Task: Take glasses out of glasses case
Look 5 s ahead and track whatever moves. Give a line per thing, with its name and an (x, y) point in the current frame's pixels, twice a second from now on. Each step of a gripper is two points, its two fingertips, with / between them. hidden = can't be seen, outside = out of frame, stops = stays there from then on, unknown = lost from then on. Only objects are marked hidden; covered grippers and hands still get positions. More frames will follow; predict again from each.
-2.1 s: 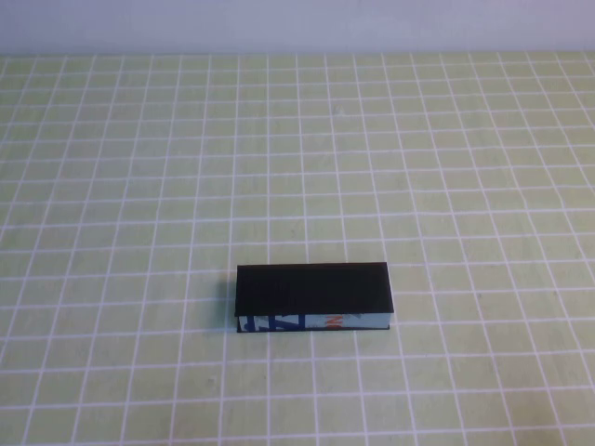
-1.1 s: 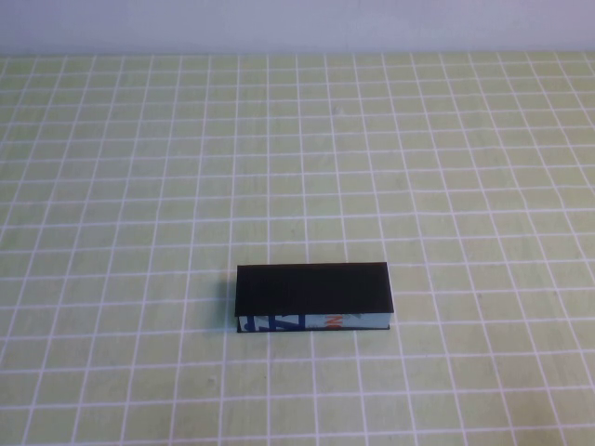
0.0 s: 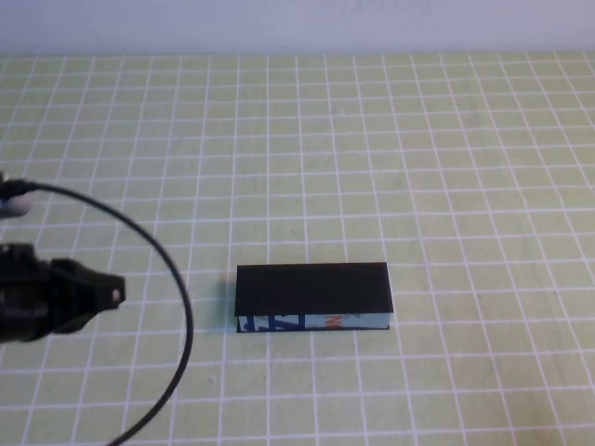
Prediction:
robot's left gripper: (116, 291)/(116, 291) (241, 234)/(241, 234) (255, 256)/(255, 256) (252, 262)/(252, 262) stops
robot's right gripper: outside outside outside outside outside (394, 300)/(394, 300) (321, 337)/(326, 319) (311, 322)/(315, 296) (311, 322)/(312, 297) (310, 307)/(310, 301) (309, 276)/(309, 274)

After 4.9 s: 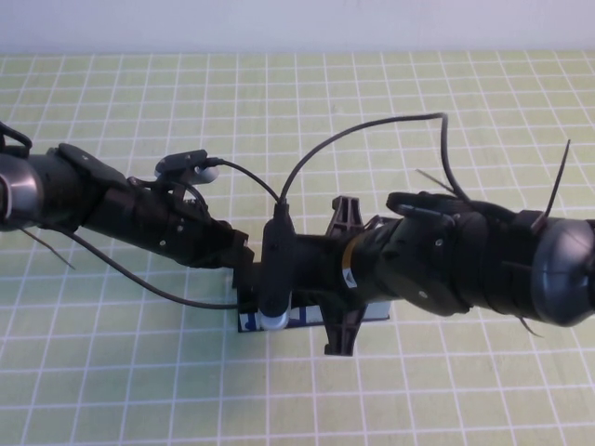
black glasses case with printed sides: (312, 293) (311, 293) (310, 294) (309, 294) (307, 295) (305, 296) (306, 287) (307, 275) (309, 270) stops
robot's left gripper: (251, 263)/(251, 263) (237, 242)/(237, 242) (230, 254)/(230, 254) (243, 304)/(243, 304) (247, 295)/(247, 295) stops
robot's right gripper: (311, 283)/(311, 280) (308, 274)/(308, 273) (307, 274)/(308, 273) (302, 269)/(302, 268) (299, 270)/(299, 269) (290, 301)/(294, 295) (304, 296)/(305, 296) (310, 219)/(310, 219) (326, 241)/(326, 241) (316, 229)/(316, 229) (312, 304)/(314, 277)

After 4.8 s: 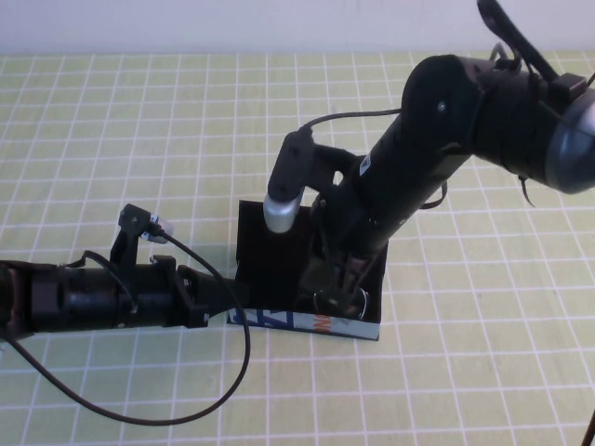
black-framed glasses: (310, 298) (310, 298) (310, 298) (310, 298) (312, 281) (411, 226) (472, 279) (480, 303) (477, 311) stops
robot's left gripper: (247, 294)/(247, 294) (247, 294)/(247, 294) (247, 294)/(247, 294) (248, 294)/(248, 294) (235, 246)/(235, 246) (218, 216)/(218, 216) (214, 209)/(214, 209) (212, 211)/(212, 211) (183, 176)/(183, 176) (72, 275)/(72, 275) (6, 363)/(6, 363)
robot's right gripper: (310, 280)/(312, 272) (309, 310)/(311, 281) (306, 306)/(308, 279) (309, 306)/(311, 285) (308, 290)/(309, 283) (379, 218)/(383, 213) (472, 282)/(478, 282) (456, 303)/(482, 303) (543, 287)/(561, 286) outside outside

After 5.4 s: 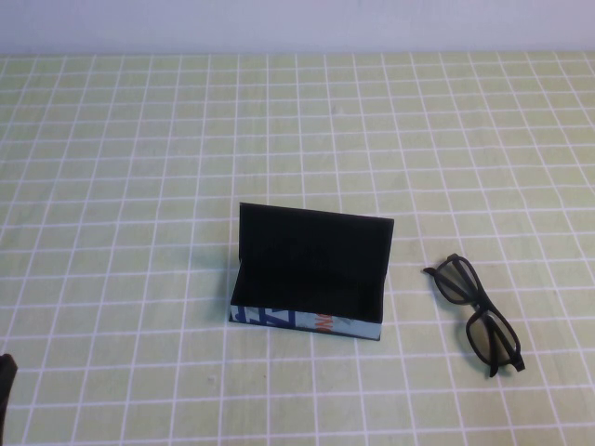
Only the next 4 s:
robot's left gripper: (4, 363)/(4, 363) (3, 363)/(3, 363) (3, 363)/(3, 363) (3, 363)/(3, 363) (3, 363)/(3, 363) outside outside outside outside

